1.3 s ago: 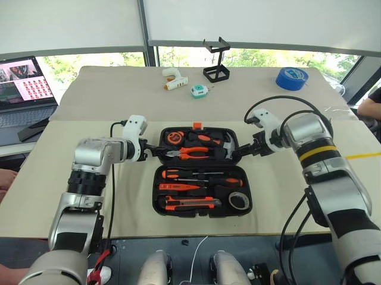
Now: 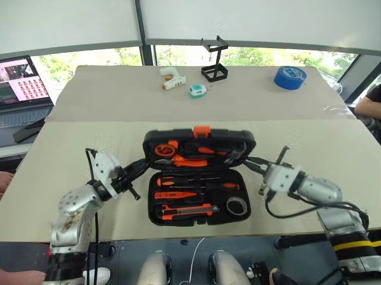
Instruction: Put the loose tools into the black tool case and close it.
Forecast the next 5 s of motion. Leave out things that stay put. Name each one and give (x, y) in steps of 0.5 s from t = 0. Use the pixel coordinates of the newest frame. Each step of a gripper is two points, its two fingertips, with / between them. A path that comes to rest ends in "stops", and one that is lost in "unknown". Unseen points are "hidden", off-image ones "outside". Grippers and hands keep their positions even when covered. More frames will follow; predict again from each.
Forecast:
black tool case with orange latch: (199, 176) (202, 193) (202, 198) (192, 183) (187, 171) (187, 168) (186, 169) (186, 169) (183, 169) stops
left gripper: (149, 160)/(150, 164) (134, 163)/(139, 171) (142, 161)/(145, 166) (149, 168)/(149, 171) (161, 167)/(161, 170) (185, 155)/(186, 157) (195, 160)/(195, 162) (194, 159)/(194, 161) (191, 159)/(192, 161) stops
right gripper: (246, 157)/(243, 162) (263, 185)/(260, 190) (249, 214)/(249, 218) (226, 196)/(226, 199) (222, 180)/(222, 182) (225, 185)/(225, 187) (222, 185)/(222, 186) (216, 181)/(216, 183) (211, 177)/(211, 179) (208, 178)/(208, 179) (205, 185)/(205, 186)

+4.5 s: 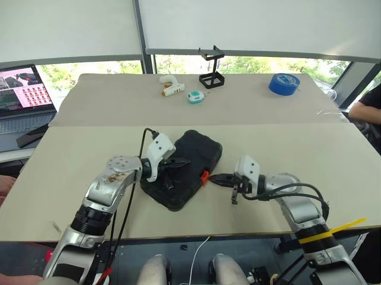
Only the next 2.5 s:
left gripper: (190, 160)/(190, 162) (190, 162)/(190, 163) (192, 167)/(192, 169) (192, 167)/(192, 169) (191, 167)/(191, 169) (166, 164)/(169, 181)
right gripper: (208, 178)/(208, 179) (205, 185)/(205, 186) (202, 185)/(202, 187) (205, 183)/(205, 185) (201, 183)/(201, 185) (225, 174)/(221, 192)

